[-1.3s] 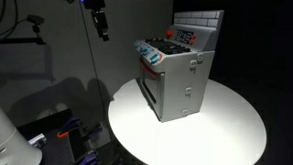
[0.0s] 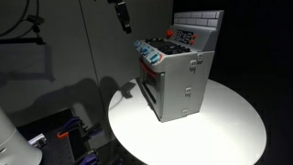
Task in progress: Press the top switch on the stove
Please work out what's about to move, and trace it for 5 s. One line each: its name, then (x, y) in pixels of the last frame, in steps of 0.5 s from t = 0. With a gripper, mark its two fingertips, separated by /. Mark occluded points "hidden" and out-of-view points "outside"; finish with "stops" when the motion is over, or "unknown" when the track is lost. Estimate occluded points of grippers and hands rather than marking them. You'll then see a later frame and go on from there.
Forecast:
black robot gripper: (129, 33)/(128, 32) (147, 30)/(146, 30) (151, 29)/(150, 29) (160, 28)/(159, 27) (175, 34)/(173, 33) (183, 35)/(182, 34) (191, 35)/(190, 34) (194, 35)/(193, 34) (193, 34)/(192, 34) (192, 35)/(191, 34) (191, 36)/(190, 35)

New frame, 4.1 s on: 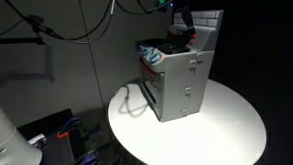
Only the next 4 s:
black robot gripper: (193, 34)/(191, 33) (192, 35)/(190, 34) (191, 36)/(189, 35) (191, 37)/(189, 36) (192, 37)/(190, 37) (193, 38)/(191, 37) (192, 37)/(190, 36) (185, 33)/(183, 32) (170, 33)/(168, 32)

